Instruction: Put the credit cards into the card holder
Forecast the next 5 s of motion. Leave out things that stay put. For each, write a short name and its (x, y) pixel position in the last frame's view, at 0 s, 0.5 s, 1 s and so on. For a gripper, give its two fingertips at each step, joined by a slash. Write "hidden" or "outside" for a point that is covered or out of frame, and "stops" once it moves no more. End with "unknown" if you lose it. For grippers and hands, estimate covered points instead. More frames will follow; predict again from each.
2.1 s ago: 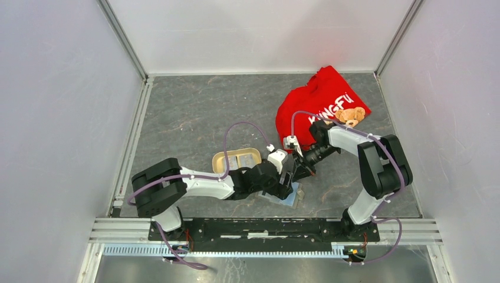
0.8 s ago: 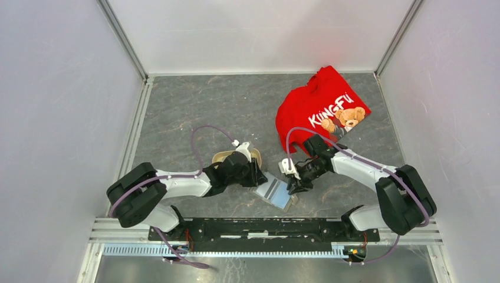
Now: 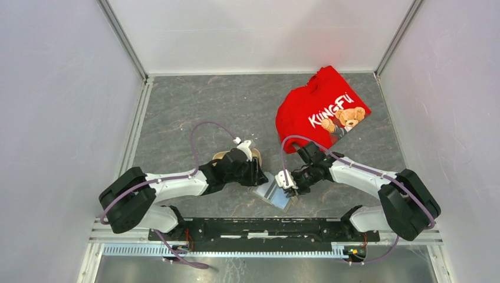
robot's left gripper: (261, 179)/(267, 180) (260, 182)/(267, 182) (258, 182)/(265, 183) (258, 184)/(265, 185) (265, 186)/(270, 187) (279, 194)/(284, 196) (268, 180)/(278, 184) (259, 175)/(269, 178) (252, 174)/(262, 177) (256, 186)/(264, 189) (256, 187)/(261, 188)
robot's right gripper: (286, 196)/(285, 193) (286, 196)/(285, 193) (286, 195)/(285, 192) (286, 195)/(285, 192) (286, 194)/(285, 191) (289, 192)/(288, 189) (288, 192)/(287, 190) (284, 190)/(282, 187) (273, 178)/(273, 175) stops

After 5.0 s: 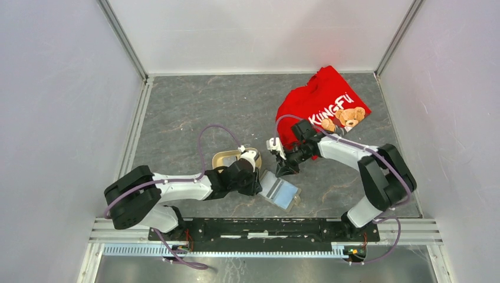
robot's left gripper: (257, 187)/(261, 188) (268, 189)/(272, 190) (236, 154)/(253, 156) (223, 162)/(239, 161) (221, 165)/(236, 163) (223, 164)/(235, 162) (224, 157)/(236, 155) (224, 160)/(235, 157) (229, 159)/(238, 156) (232, 155)/(240, 153) (234, 152)/(242, 151)
robot's right gripper: (276, 175)/(276, 175) (287, 159)/(287, 158) (287, 162)/(287, 160) (287, 162)/(287, 160) (287, 162)/(287, 160) (287, 162)/(287, 161) (286, 163)/(286, 162) (264, 167)/(264, 164) (249, 160)/(250, 156) stops

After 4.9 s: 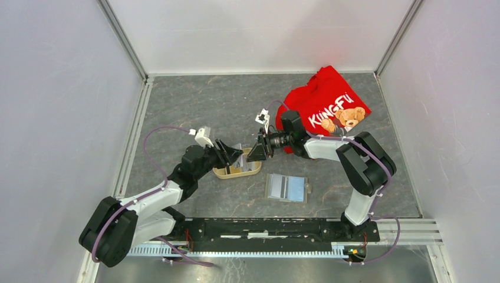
robot's right gripper: (247, 160)/(248, 156) (244, 157)/(245, 155) (244, 159)/(245, 156) (244, 162)/(245, 159) (244, 162)/(245, 159) (244, 162)/(245, 160) (245, 165)/(247, 161) (242, 172)/(241, 161) (239, 172)/(241, 162) (238, 166)/(240, 160) (238, 166)/(240, 162)

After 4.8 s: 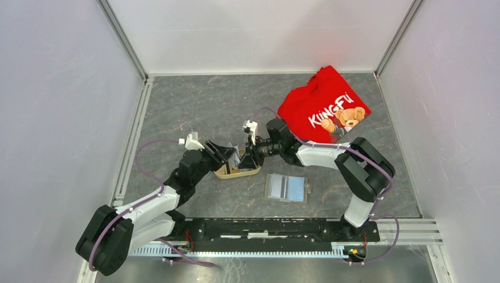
grey credit card with black stripe: (235, 158) (235, 162) (234, 163) (236, 163) (237, 164) (237, 165) hidden hidden (246, 156) (255, 151) (259, 155)
robot's left gripper: (227, 154)/(234, 149) (227, 156)/(233, 150) (226, 158)/(233, 153) (220, 152)/(229, 150) (220, 156)/(231, 155) (208, 151)/(219, 149) (207, 157)/(217, 155) (214, 159)/(224, 157) (218, 158)/(228, 157) (224, 158)/(234, 158) (222, 154)/(237, 155)
robot's right gripper: (238, 166)/(240, 162) (240, 168)/(242, 162) (240, 170)/(240, 160) (242, 159)/(242, 149) (245, 165)/(244, 153) (243, 169)/(242, 154) (242, 166)/(241, 156) (240, 164)/(239, 153) (243, 157)/(242, 147) (249, 155)/(249, 144) (251, 157)/(251, 147)

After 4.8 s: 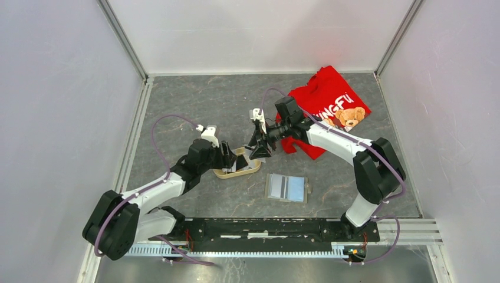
grey credit card with black stripe: (256, 154) (264, 157) (265, 158) (265, 159) (268, 164) (272, 172) (273, 177) (280, 177) (291, 178) (294, 187) (294, 184)
robot's left gripper: (224, 156)/(236, 156) (227, 150)/(242, 150) (250, 158)/(255, 154) (262, 157)/(264, 155) (260, 160)/(260, 160) (270, 173)/(270, 173) (272, 175)/(272, 175) (269, 163)/(273, 175) (261, 167)/(266, 170) (264, 178)/(270, 180) (265, 181)/(271, 182)
robot's right gripper: (250, 156)/(249, 146) (256, 160)/(256, 148) (264, 163)/(263, 150) (264, 162)/(263, 150) (275, 169)/(272, 146) (281, 174)/(279, 159) (277, 177)/(276, 172) (278, 173)/(278, 173) (297, 177)/(297, 177) (298, 182)/(298, 182) (298, 176)/(298, 176)

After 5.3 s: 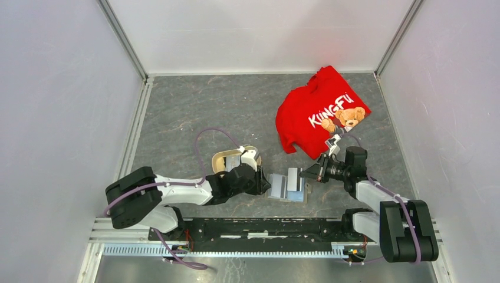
robot's left gripper: (265, 184)/(270, 185) (264, 177)/(276, 182) (280, 182)/(286, 192) (291, 183)/(295, 190) (293, 185)/(293, 185) (287, 186)/(287, 186) (284, 189)/(284, 189) (282, 181)/(283, 186) (261, 177)/(274, 185) (257, 180)/(271, 186) (264, 183)/(273, 186)
robot's right gripper: (299, 174)/(299, 174) (298, 168)/(298, 168) (296, 170)/(296, 170) (297, 172)/(297, 172) (298, 178)/(297, 170) (297, 186)/(293, 173) (294, 184)/(291, 176) (292, 181)/(292, 181) (299, 174)/(299, 174) (300, 183)/(300, 183) (301, 183)/(301, 183)

